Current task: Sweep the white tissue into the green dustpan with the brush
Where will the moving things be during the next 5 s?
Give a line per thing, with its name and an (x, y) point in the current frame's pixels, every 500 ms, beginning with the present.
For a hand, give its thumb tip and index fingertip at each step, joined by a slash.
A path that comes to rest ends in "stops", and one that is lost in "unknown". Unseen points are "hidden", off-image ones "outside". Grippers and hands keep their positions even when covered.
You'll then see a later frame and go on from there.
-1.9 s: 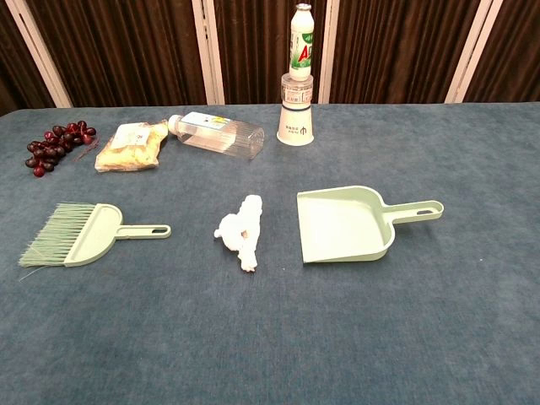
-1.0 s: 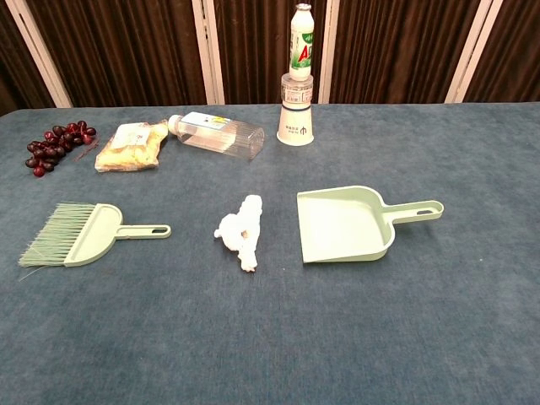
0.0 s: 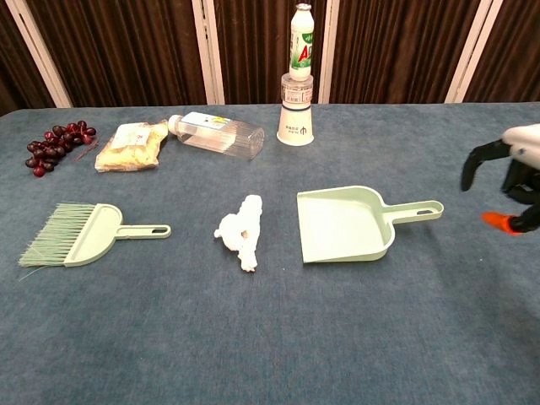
green dustpan: (354, 223) (354, 223) (354, 223) (354, 223) (352, 221) (350, 216) (347, 213) (343, 213) (345, 213) (348, 210) (349, 209)
left robot hand: outside outside outside outside outside outside (0, 207)/(17, 165) (33, 215)/(55, 177) (89, 227)/(111, 191) (111, 230)/(128, 200) (124, 235)/(137, 208)
right robot hand: (484, 217)/(465, 188) (422, 219)/(408, 193) (413, 222)/(402, 196) (412, 224)/(404, 202) (410, 221)/(405, 201) (408, 212)/(404, 192) (406, 207)/(401, 187) (403, 207)/(398, 187) (404, 206)/(399, 186) stops

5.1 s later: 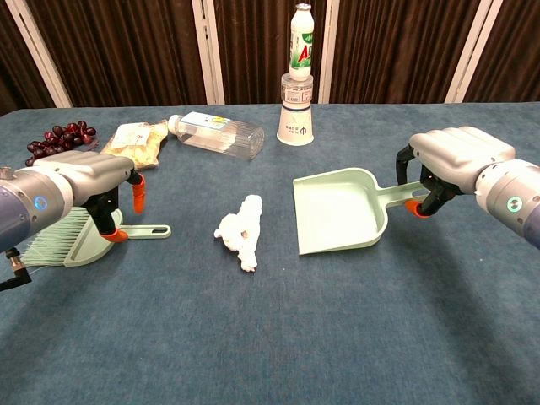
green hand brush: (89, 235) (89, 235) (87, 235) (86, 233) (103, 221) (114, 209) (117, 194) (125, 185) (148, 193) (185, 193) (188, 205)
green dustpan: (349, 208) (350, 208) (348, 208) (353, 208) (352, 206) (351, 202) (344, 198) (342, 195) (343, 191) (347, 189) (360, 189)
left robot hand: (126, 236)/(138, 210) (138, 249)/(149, 224) (136, 247)/(144, 227) (136, 244)/(143, 225) (148, 221)/(153, 203) (148, 199)/(152, 179) (135, 177)/(139, 155) (131, 158)/(135, 137) (150, 160)/(153, 142) (181, 155)/(183, 138) (189, 169)/(191, 150)
right robot hand: (408, 203)/(402, 184) (408, 202)/(402, 183) (406, 202)/(401, 183) (411, 202)/(406, 182) (410, 198)/(404, 179) (409, 190)/(404, 171) (403, 184)/(398, 164) (402, 176)/(395, 156) (402, 172)/(395, 152) (407, 170)/(399, 149) (417, 165)/(408, 145)

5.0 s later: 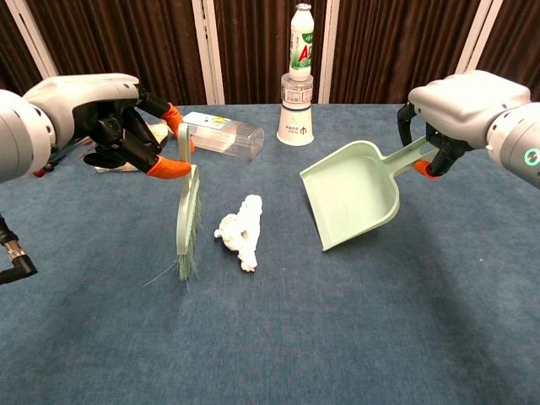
green hand brush: (188, 205) (194, 196) (197, 203) (211, 219) (253, 209) (283, 189) (284, 187) (282, 191) (287, 190) (313, 183) (318, 144)
green dustpan: (360, 189) (391, 201) (401, 209) (425, 208) (427, 210) (419, 215) (408, 227) (392, 233) (371, 227) (366, 228) (364, 229)
long twisted white tissue: (250, 232) (250, 232) (250, 232) (250, 232) (260, 235) (276, 237) (277, 237) (276, 239) (279, 239) (295, 239) (297, 244)
crumpled white tissue ball: (230, 231) (230, 231) (230, 231) (231, 231) hidden (291, 224) (293, 225) (292, 226) (294, 226) (311, 228) (318, 230)
left robot hand: (189, 169)/(191, 150) (193, 158)/(195, 140) (199, 167)/(202, 149) (238, 180)/(234, 161) (280, 173)/(277, 154) (306, 153)/(300, 133) (306, 151)/(300, 131) (304, 157)/(297, 137) (308, 155)/(301, 136) (335, 146)/(327, 127) (335, 106)/(325, 85)
right robot hand: (417, 165)/(408, 145) (451, 182)/(442, 163) (462, 187)/(452, 169) (489, 185)/(477, 166) (491, 187)/(479, 169) (482, 193)/(470, 174) (471, 203)/(458, 186) (456, 208)/(443, 190) (432, 200)/(420, 181) (429, 203)/(417, 184) (427, 205)/(416, 186)

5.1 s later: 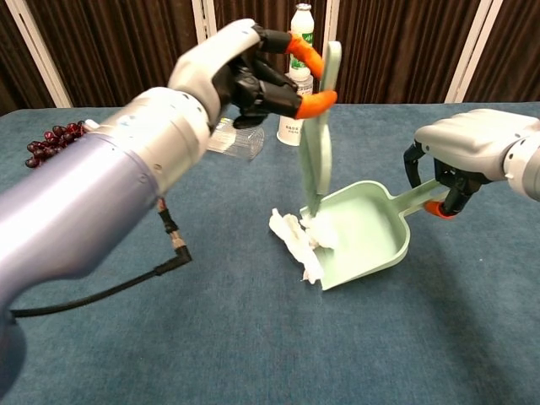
green hand brush: (318, 135) (289, 187) (307, 198) (327, 164) (282, 171) (280, 200) (323, 192) (346, 163) (343, 124) (317, 118) (301, 170)
green dustpan: (364, 230) (359, 231) (365, 230) (363, 232) (363, 234) (367, 234) (369, 236) (373, 233) (378, 234) stops
long twisted white tissue: (297, 245) (293, 247) (296, 248) (295, 246) (295, 246) (298, 247) (309, 246) (305, 241) stops
crumpled white tissue ball: (319, 230) (316, 231) (319, 233) (317, 231) (317, 231) (322, 233) (338, 242) (342, 249) (347, 251) stops
left robot hand: (334, 97)/(323, 75) (301, 152)/(296, 131) (327, 162)/(320, 142) (344, 129)/(336, 106) (299, 141)/(294, 118) (298, 168)/(293, 147) (342, 155)/(334, 134) (364, 126)/(354, 104) (359, 85)/(347, 62) (331, 78)/(320, 55) (319, 135)/(311, 112)
right robot hand: (427, 205)/(416, 186) (424, 209)/(413, 189) (429, 209)/(418, 190) (428, 211)/(417, 192) (428, 213)/(417, 194) (431, 214)/(421, 195) (433, 217)/(423, 197) (436, 212)/(426, 193) (443, 216)/(433, 196) (443, 221)/(433, 202) (442, 223)/(432, 203)

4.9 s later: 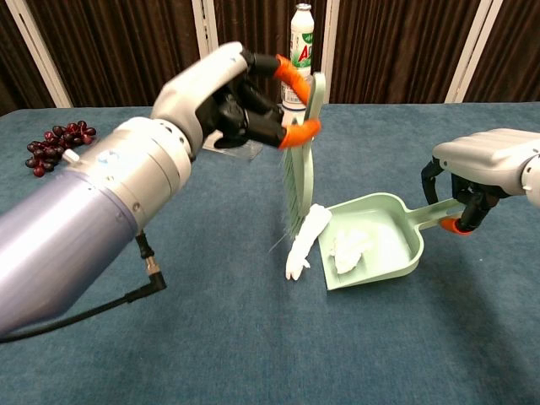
green hand brush: (301, 161) (302, 207) (302, 187) (301, 195) (321, 204) (339, 197) (350, 191) (343, 172) (291, 146) (208, 176) (197, 215)
crumpled white tissue ball: (350, 251) (346, 251) (344, 253) (341, 255) (341, 256) (344, 256) (361, 254) (369, 250) stops
left robot hand: (318, 125)/(310, 102) (323, 176)/(317, 154) (321, 154)/(314, 132) (322, 163)/(315, 141) (345, 171)/(339, 149) (363, 165)/(356, 142) (375, 161)/(367, 138) (365, 140)/(356, 116) (308, 115)/(301, 90) (214, 164)/(222, 127) (136, 204)/(167, 128)
right robot hand: (443, 223)/(433, 203) (438, 222)/(428, 202) (436, 222)/(426, 203) (434, 224)/(424, 204) (433, 223)/(423, 204) (433, 221)/(422, 201) (439, 219)/(417, 188) (449, 217)/(410, 157) (469, 195)/(431, 133) (488, 189)/(448, 126) (506, 191)/(464, 125)

